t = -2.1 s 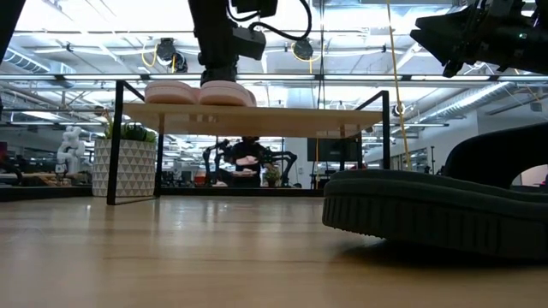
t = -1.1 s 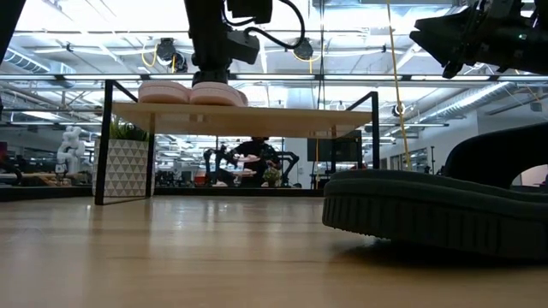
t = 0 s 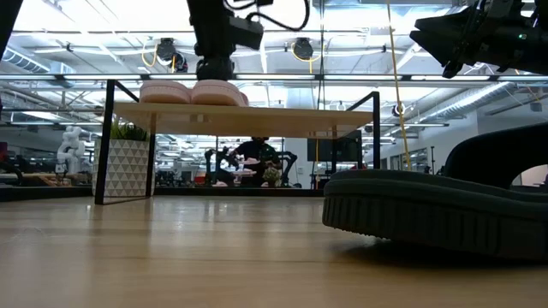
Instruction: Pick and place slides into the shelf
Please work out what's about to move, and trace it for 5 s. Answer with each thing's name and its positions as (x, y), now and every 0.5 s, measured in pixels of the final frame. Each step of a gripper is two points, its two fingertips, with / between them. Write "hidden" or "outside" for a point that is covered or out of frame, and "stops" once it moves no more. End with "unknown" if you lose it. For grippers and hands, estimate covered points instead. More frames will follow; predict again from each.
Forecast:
robot's left gripper: (228, 87)/(227, 96) (230, 80)/(230, 90) outside outside outside outside outside stops
robot's right gripper: (415, 29)/(412, 39) (415, 29)/(412, 39) outside/(428, 8) outside outside outside outside outside outside outside outside

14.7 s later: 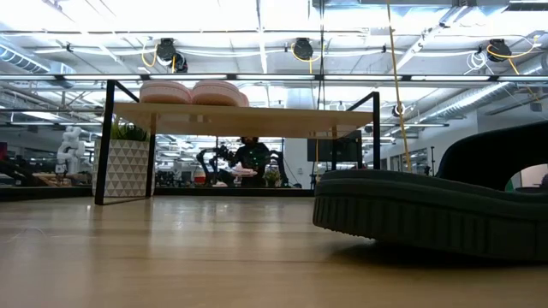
black slide sandal: (545, 187) (544, 187) (542, 185) (537, 179) hidden hidden hidden hidden (311, 54) (310, 84) (325, 93)
robot's right gripper: outside outside outside outside (529, 53)/(529, 53) outside outside (303, 7)/(303, 7) (312, 59)/(312, 59) (309, 96)/(309, 96) (322, 103)/(322, 103)

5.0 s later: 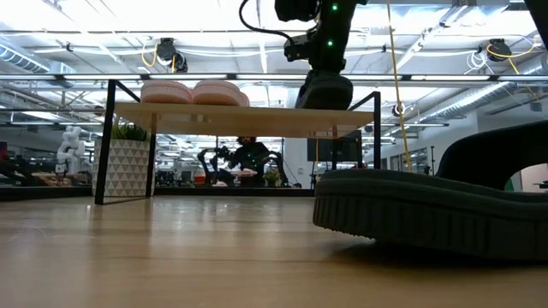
robot's right gripper: (322, 103)/(322, 103) (321, 102)/(321, 102) (329, 112)/(329, 112) (327, 111)/(327, 111) (325, 112)/(325, 108) (324, 112)/(323, 104) (323, 106)/(323, 97) (324, 87)/(325, 79) (342, 31)/(337, 26) outside outside

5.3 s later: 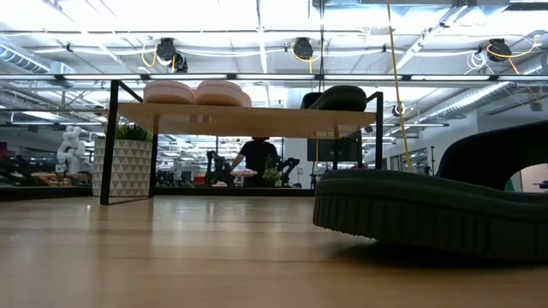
black slide sandal: (456, 199) (456, 199) (456, 199) (456, 199) (471, 203) (477, 201) (479, 199) (478, 202) (478, 205) (480, 182) (483, 154)
robot's left gripper: outside (444, 65)/(456, 84) (518, 18)/outside (527, 51)/outside (509, 94)/(531, 129) (524, 81)/(546, 113) (533, 96)/(542, 113) (533, 93)/(541, 110) (539, 128)/outside (534, 132)/(538, 137) (452, 6)/(452, 6)

